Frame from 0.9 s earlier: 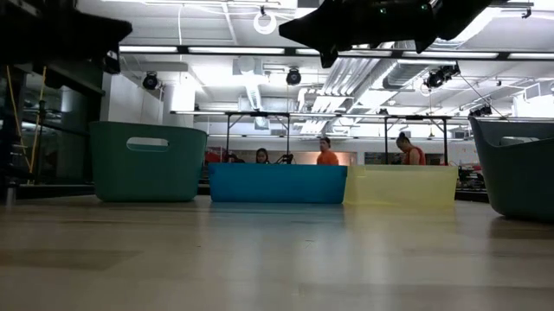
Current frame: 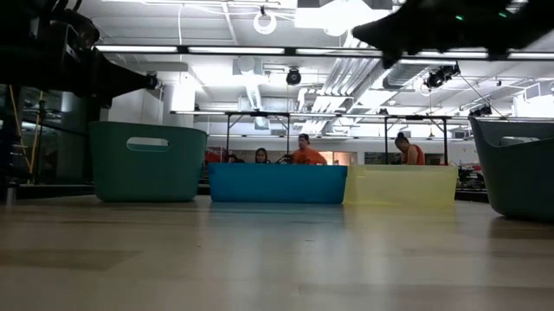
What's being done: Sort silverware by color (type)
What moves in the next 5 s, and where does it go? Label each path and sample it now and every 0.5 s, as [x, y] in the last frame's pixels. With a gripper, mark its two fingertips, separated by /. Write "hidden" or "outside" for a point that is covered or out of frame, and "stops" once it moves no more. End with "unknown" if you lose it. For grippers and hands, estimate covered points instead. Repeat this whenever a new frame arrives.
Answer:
robot's left gripper: [150, 82]/[150, 82] [150, 82]/[150, 82] [150, 85]/[150, 85] [150, 85]/[150, 85] [149, 80]/[149, 80] [144, 69]/[144, 69] stops
robot's right gripper: [345, 31]/[345, 31] [401, 41]/[401, 41] [417, 62]/[417, 62] [423, 97]/[423, 97] [429, 103]/[429, 103] [447, 52]/[447, 52] stops

